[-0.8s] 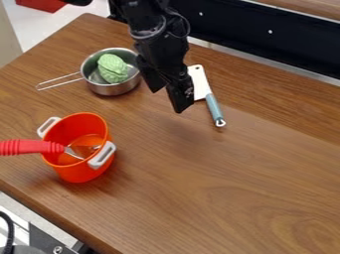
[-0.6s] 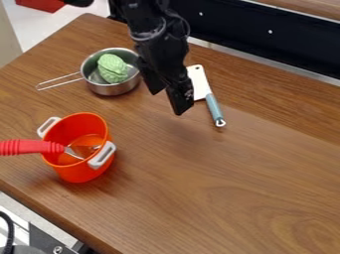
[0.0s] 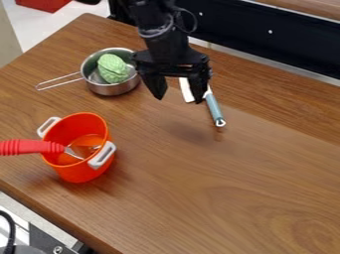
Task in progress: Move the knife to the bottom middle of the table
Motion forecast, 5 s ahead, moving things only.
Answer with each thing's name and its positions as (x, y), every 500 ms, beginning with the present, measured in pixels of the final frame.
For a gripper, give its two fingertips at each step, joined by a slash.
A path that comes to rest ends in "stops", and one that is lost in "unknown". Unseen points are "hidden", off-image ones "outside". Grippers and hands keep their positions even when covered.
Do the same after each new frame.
white cleaver knife with teal handle: (200, 91) (200, 91) (201, 91) (201, 91) (203, 92) (206, 93) (201, 109) (180, 148) (174, 167) (173, 176) (173, 177)
black robot gripper: (160, 99)/(198, 103) (188, 109)/(229, 106) (197, 111)/(230, 109) (206, 113)/(231, 111) (207, 116)/(227, 115) (204, 120)/(220, 120) (186, 140)/(202, 144) (154, 182)/(169, 189) (148, 202)/(161, 210) (145, 204)/(168, 217) (151, 175)/(185, 189)

